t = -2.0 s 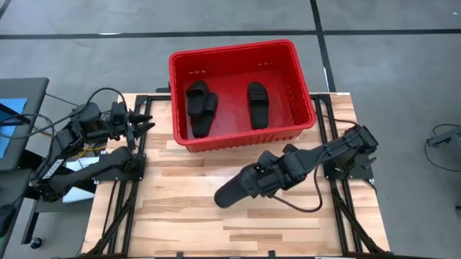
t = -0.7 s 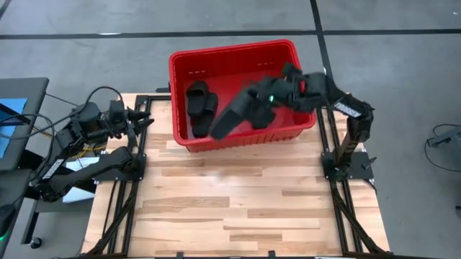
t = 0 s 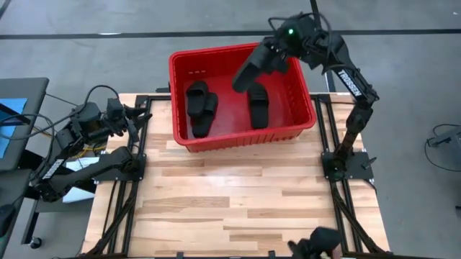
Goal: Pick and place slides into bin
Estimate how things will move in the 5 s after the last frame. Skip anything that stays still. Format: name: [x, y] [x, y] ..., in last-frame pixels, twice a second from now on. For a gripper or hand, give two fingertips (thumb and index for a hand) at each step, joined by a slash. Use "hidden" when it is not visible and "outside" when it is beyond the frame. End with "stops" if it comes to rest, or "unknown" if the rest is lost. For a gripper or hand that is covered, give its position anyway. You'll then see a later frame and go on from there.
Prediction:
black slide sandal: [254, 66] [260, 66] [265, 79] [266, 93] [264, 101] stops
hand on the right: [331, 257]/[336, 248] [330, 241]/[334, 225] [318, 229]/[319, 215] [302, 222]/[301, 209] [290, 219]/[289, 207] [283, 216]/[282, 204] [279, 217]/[277, 205] [274, 219]/[272, 208] stops
robot's right gripper: [282, 42]/[282, 42] [284, 36]/[284, 36] [276, 49]/[276, 49] [273, 64]/[273, 64] [268, 73]/[268, 73] [264, 77]/[264, 77] [260, 78]/[260, 77] [257, 79]/[257, 79] stops

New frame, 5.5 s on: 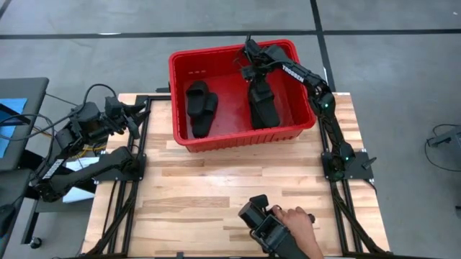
black slide sandal: [264, 104] [264, 103] [262, 101] [255, 99] [258, 101] [258, 103] [258, 104] stops
robot's right gripper: [255, 79]/[255, 78] [257, 78]/[257, 78] [257, 74]/[257, 74] [253, 69]/[253, 69] [259, 73]/[259, 73] [258, 77]/[258, 77] [257, 80]/[257, 80] [257, 79]/[257, 79] [258, 85]/[258, 84] stops

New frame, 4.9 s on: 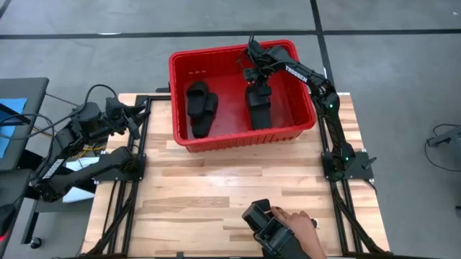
robot's left gripper: [146, 107]/[151, 112] [146, 107]/[151, 112] [146, 108]/[151, 113] [146, 108]/[151, 113] [146, 108]/[151, 113] [147, 101]/[151, 108] [138, 96]/[139, 104] [111, 109]/[111, 118] [117, 127]/[115, 138] [131, 140]/[129, 150] [156, 133]/[155, 141]
robot's right gripper: [256, 85]/[255, 80] [256, 85]/[255, 78] [255, 82]/[253, 74] [254, 84]/[253, 76] [256, 84]/[254, 73] [251, 54]/[254, 43] [269, 61]/[266, 51] [284, 122]/[278, 103] [314, 190]/[302, 175] [323, 205]/[309, 193] [324, 201]/[311, 191]

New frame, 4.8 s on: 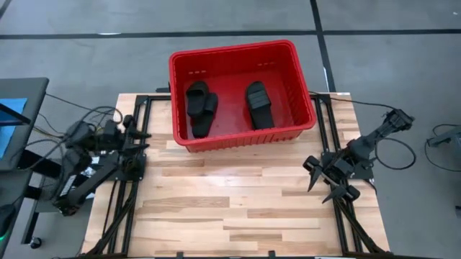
robot's left gripper: [150, 137]/[148, 145] [161, 130]/[159, 138] [167, 150]/[162, 158] [174, 161]/[171, 169] [176, 162]/[174, 169] stops
robot's right gripper: [322, 203]/[309, 192] [328, 198]/[315, 188] [331, 196]/[317, 187] [326, 199]/[312, 190] [318, 203]/[306, 194] [313, 202]/[302, 192] stops

